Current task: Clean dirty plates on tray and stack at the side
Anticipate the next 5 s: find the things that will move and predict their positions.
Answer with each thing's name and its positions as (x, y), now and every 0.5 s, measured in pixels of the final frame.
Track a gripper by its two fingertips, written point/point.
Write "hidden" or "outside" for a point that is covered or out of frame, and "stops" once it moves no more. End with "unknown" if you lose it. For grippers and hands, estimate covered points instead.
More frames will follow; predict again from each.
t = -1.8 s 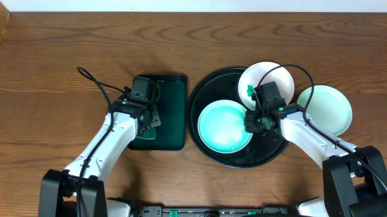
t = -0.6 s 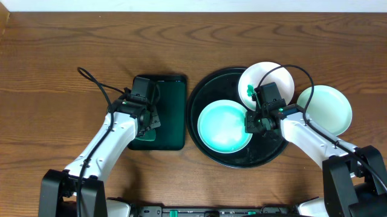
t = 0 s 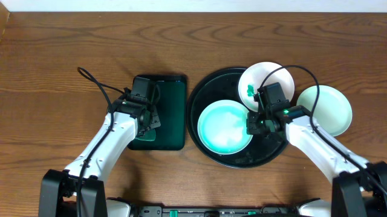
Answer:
mint green plate with soapy liquid: (225, 127) (229, 118) (229, 103) (218, 79) (202, 75) (185, 74) (173, 71) (166, 64) (164, 56) stops
robot's right gripper: (252, 125)/(252, 125) (257, 116)/(257, 116) (256, 105)/(256, 105) (252, 81)/(252, 81) (215, 76)/(215, 76) (210, 73)/(210, 73) (202, 72)/(202, 72) (187, 54)/(187, 54) (179, 50)/(179, 50) stops

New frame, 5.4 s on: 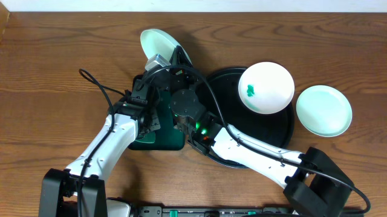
mint green plate with soapy liquid: (166, 54) (169, 53) (172, 65) (179, 74) (188, 82) (236, 68) (309, 79) (345, 114) (373, 129) stops
robot's right gripper: (179, 49)/(179, 49) (183, 48)/(183, 48) (187, 57)/(187, 57) (192, 72)/(192, 72) (216, 69)/(216, 69) (268, 65)/(268, 65) (337, 87)/(337, 87) (371, 118)/(371, 118) (354, 124)/(356, 127) (344, 114)/(352, 123) (351, 109)/(358, 114)

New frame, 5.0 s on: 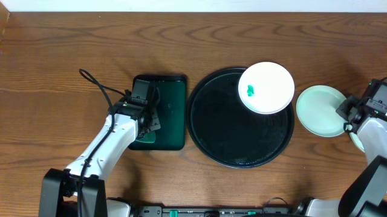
mint green plate with soapy liquid: (375, 129) (369, 133) (348, 116) (332, 103) (331, 103) (329, 103) (329, 103) (323, 104) stops
robot's right gripper: (351, 109)/(358, 114) (347, 113)/(347, 113) (318, 101)/(318, 101) (304, 95)/(306, 96) (299, 94)/(308, 95) (360, 98)/(363, 100) (376, 115)/(376, 115) (356, 115)/(356, 115) (347, 95)/(350, 97) (291, 69)/(302, 68) (291, 72)/(303, 69)

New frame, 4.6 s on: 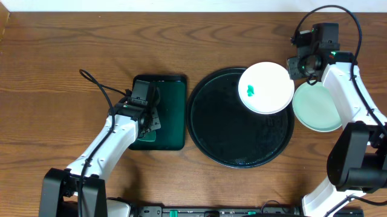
white plate with green stain: (266, 88) (266, 88) (266, 88) (266, 88) (265, 89) (263, 94) (250, 102) (237, 110) (234, 115) stops
robot's left gripper: (144, 123)/(146, 123) (144, 123)/(146, 122) (144, 123)/(146, 123) (144, 123)/(146, 123) (144, 123)/(146, 123) (144, 123)/(146, 123) (144, 123)/(146, 123) (144, 123)/(146, 123) (144, 123)/(146, 123) (145, 122)/(146, 121) (149, 115)/(150, 115)
robot's right gripper: (290, 67)/(303, 64) (290, 73)/(302, 70) (288, 79)/(297, 76) (291, 79)/(291, 79) (288, 88)/(288, 88) (277, 88)/(291, 88) (286, 87)/(293, 86) (270, 91)/(270, 91) (260, 110)/(260, 110) (258, 114)/(266, 113) (258, 118)/(268, 118)

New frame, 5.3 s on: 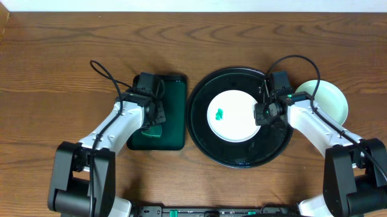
green sponge: (152, 128) (153, 128) (153, 128) (153, 128) (153, 128) (153, 126) (156, 125) (160, 127) (161, 129) stops
robot's left gripper: (151, 118)/(153, 118) (152, 118)/(154, 118) (153, 118)/(154, 117) (153, 118)/(154, 117) (153, 118)/(154, 117) (153, 117)/(154, 117) (157, 115)/(158, 115) (160, 119)/(161, 119) (158, 117)/(166, 115) (158, 121)/(166, 119) (160, 121)/(169, 119)
robot's right gripper: (256, 117)/(268, 117) (254, 117)/(269, 117) (253, 116)/(269, 117) (247, 114)/(274, 114) (258, 114)/(262, 114) stops

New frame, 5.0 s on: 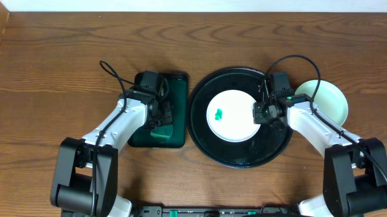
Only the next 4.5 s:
green sponge: (163, 129) (162, 121) (162, 113) (163, 109) (166, 110) (169, 112) (169, 112) (167, 111) (171, 102) (190, 100)
robot's left gripper: (160, 121)/(169, 119) (164, 119)/(165, 119) (162, 101)/(164, 101) (161, 93)/(162, 92) (163, 99)/(164, 99) (170, 102)/(171, 102) (170, 102)/(171, 102) (168, 100)/(169, 100) (158, 77)/(160, 76) (195, 90)/(196, 90)

